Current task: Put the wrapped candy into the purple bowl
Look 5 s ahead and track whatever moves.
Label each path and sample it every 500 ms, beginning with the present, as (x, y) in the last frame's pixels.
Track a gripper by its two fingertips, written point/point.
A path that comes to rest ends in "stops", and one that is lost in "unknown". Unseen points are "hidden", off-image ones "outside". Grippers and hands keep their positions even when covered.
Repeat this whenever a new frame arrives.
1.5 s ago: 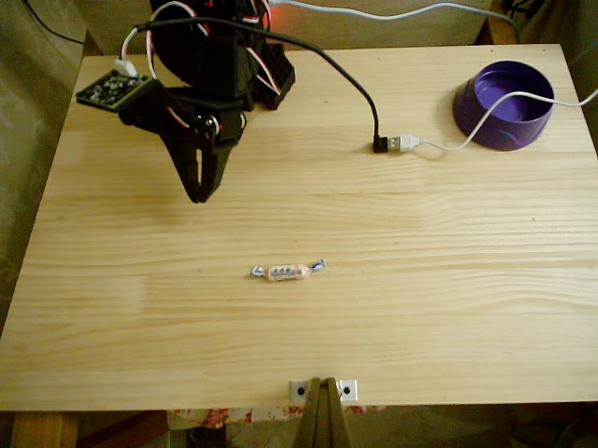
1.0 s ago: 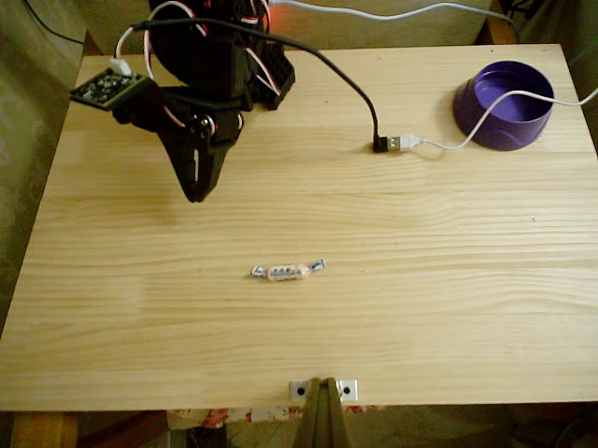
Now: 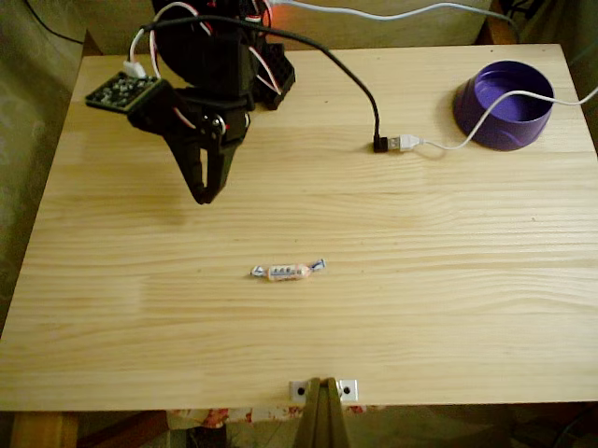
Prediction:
wrapped candy: (288, 272) (288, 272) (288, 272) (288, 272) (288, 272) (288, 272) (288, 272) (288, 272) (288, 273) (286, 279) (298, 286)
gripper: (205, 204)/(206, 205) (198, 208)/(200, 208) (184, 222)/(186, 222) (225, 263)/(228, 262) (253, 271)/(254, 269) (273, 271)/(279, 257) (285, 274)/(293, 248) (273, 281)/(282, 253) (274, 286)/(283, 261) (274, 286)/(279, 274) (282, 292)/(292, 281)

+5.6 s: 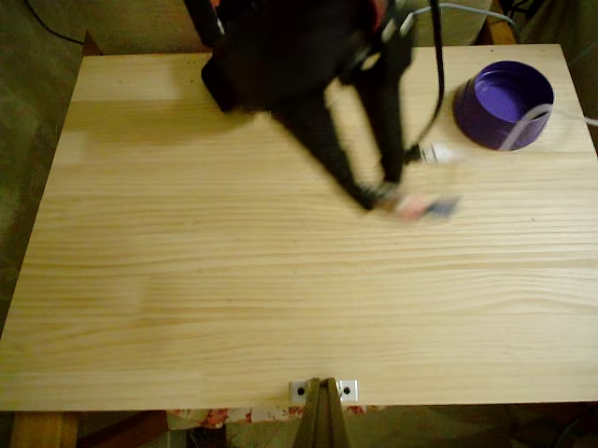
wrapped candy: (397, 201) (535, 49) (544, 51) (509, 68) (517, 84) (505, 106) stops
gripper: (359, 228)/(377, 217) (514, 80)/(518, 67) (533, 71)/(531, 60) (500, 81)/(497, 71) (514, 93)/(511, 82) (521, 89)/(519, 81) (552, 106)/(552, 105) (401, 166)/(402, 166) (171, 193)/(172, 193) (198, 200)/(198, 200) (200, 204)/(200, 204)

